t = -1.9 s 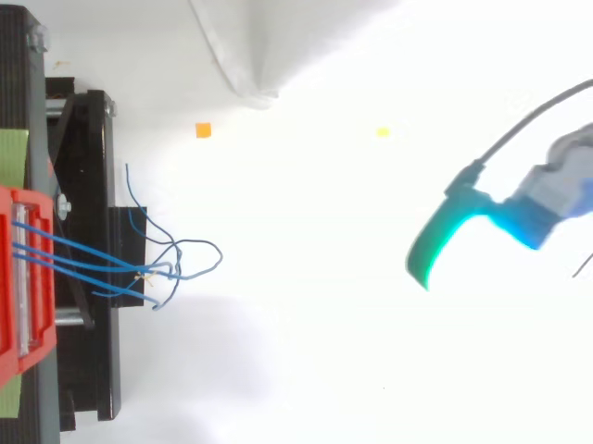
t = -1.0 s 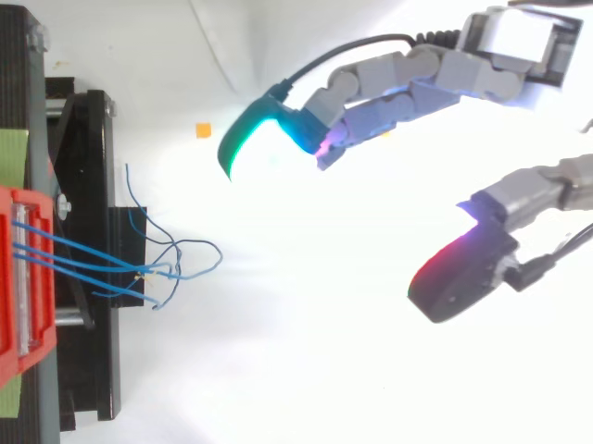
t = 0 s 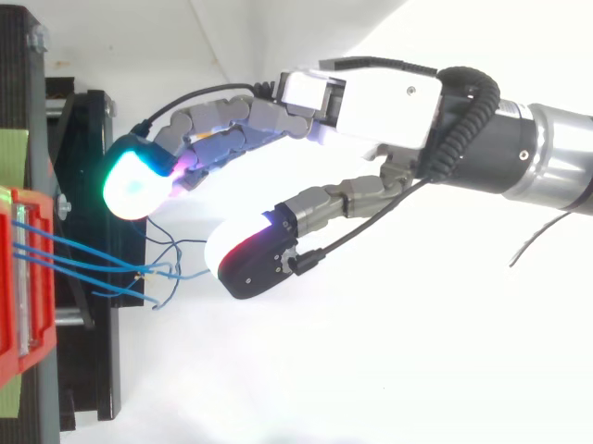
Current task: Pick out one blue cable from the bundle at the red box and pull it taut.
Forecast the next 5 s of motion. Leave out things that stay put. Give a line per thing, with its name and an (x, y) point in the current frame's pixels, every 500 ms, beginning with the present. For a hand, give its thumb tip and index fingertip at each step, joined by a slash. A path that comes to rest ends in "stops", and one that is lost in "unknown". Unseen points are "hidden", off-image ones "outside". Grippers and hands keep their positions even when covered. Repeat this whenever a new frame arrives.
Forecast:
blue cable: (144, 269) (144, 269) (144, 269) (145, 266) (147, 260) (148, 258) (148, 259) (148, 262) (148, 265) (151, 257) (155, 253)
blue cable: (122, 269) (122, 269) (122, 269) (126, 270) (133, 271) (134, 273) (134, 276) (136, 280) (137, 283) (143, 278) (146, 275)
blue cable: (122, 290) (122, 290) (122, 290) (126, 289) (131, 287) (133, 288) (134, 290) (135, 293) (135, 296) (140, 290) (143, 287)
robot hand with glowing fingertips: (214, 265)/(127, 208) (209, 286)/(123, 241) (203, 306)/(118, 273) (198, 317)/(126, 292) (193, 320)/(141, 301) (189, 312)/(149, 309) (183, 300)/(153, 314) (183, 311)/(156, 318) (183, 321)/(155, 324) (193, 322)/(165, 323) (200, 322)/(173, 321)

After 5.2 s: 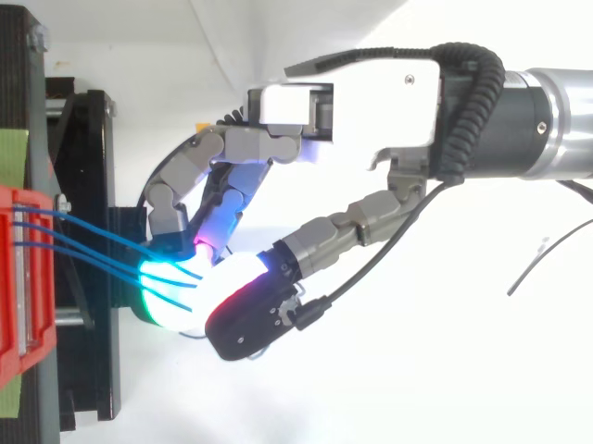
blue cable: (146, 275) (148, 272) (151, 272) (154, 276) (155, 277) (153, 274) (150, 272) (148, 273) (147, 281) (142, 291) (130, 292)
blue cable: (143, 287) (145, 282) (146, 283) (134, 283) (126, 283) (127, 282) (128, 282) (128, 282) (128, 285) (127, 290) (125, 291)
robot hand with glowing fingertips: (200, 324)/(173, 322) (207, 324)/(180, 316) (218, 333)/(183, 314) (232, 342)/(181, 316) (238, 345)/(183, 316) (229, 337)/(189, 313) (217, 320)/(192, 311) (205, 309)/(192, 312) (219, 323)/(196, 312) (244, 342)/(200, 313) (249, 346)/(196, 313)

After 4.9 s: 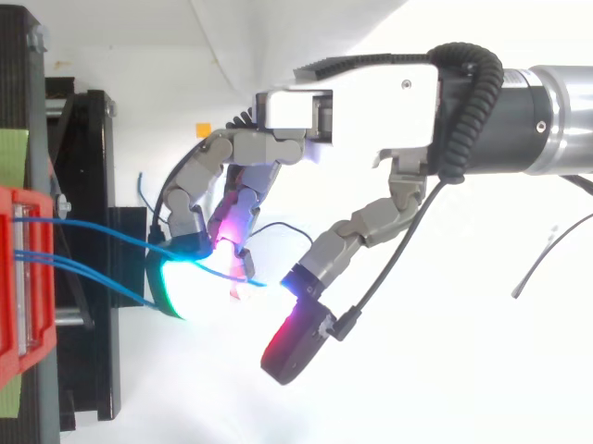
blue cable: (167, 253) (163, 250) (162, 245) (160, 240) (159, 233) (159, 223) (159, 212) (156, 207) (154, 219) (154, 225) (155, 228)
blue cable: (132, 294) (124, 284) (123, 283) stops
blue cable: (126, 292) (119, 286) stops
robot hand with glowing fingertips: (255, 352)/(197, 313) (223, 323)/(192, 313) (218, 311)/(196, 308) (212, 299)/(200, 303) (208, 289)/(202, 294) (208, 279)/(199, 279) (208, 270)/(196, 265) (189, 224)/(193, 260) (185, 242)/(191, 261) (188, 249)/(188, 261) (194, 259)/(188, 261)

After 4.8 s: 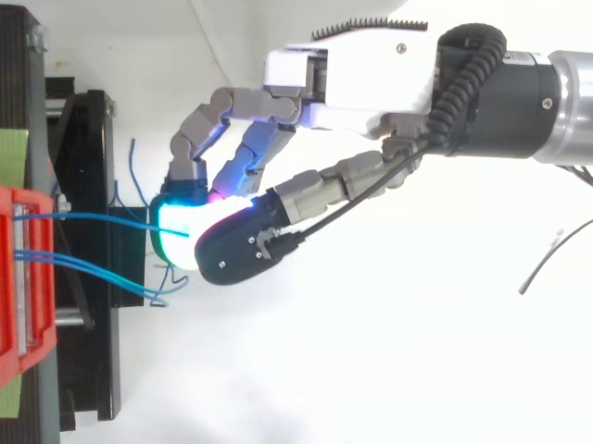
blue cable: (154, 228) (156, 228) (156, 231) (157, 232) (158, 232) (159, 232) (206, 281) (231, 270) (219, 252) (206, 242) (206, 242)
blue cable: (122, 279) (122, 279) (122, 279) (122, 279) (122, 279) (122, 279) (128, 294) (128, 283) (125, 272) (119, 261) (119, 261)
blue cable: (117, 284) (117, 284) (117, 284) (117, 284) (117, 284) (117, 284) (104, 319) (92, 341) (96, 339) (102, 327) (104, 324)
robot hand with glowing fingertips: (192, 255)/(188, 261) (198, 265)/(188, 261) (197, 267)/(186, 261) (199, 269)/(189, 262) (200, 270)/(192, 263) (202, 272)/(196, 264) (282, 310)/(277, 304) (336, 299)/(327, 292) (325, 293)/(313, 290) (314, 292)/(296, 290) (314, 292)/(296, 290)

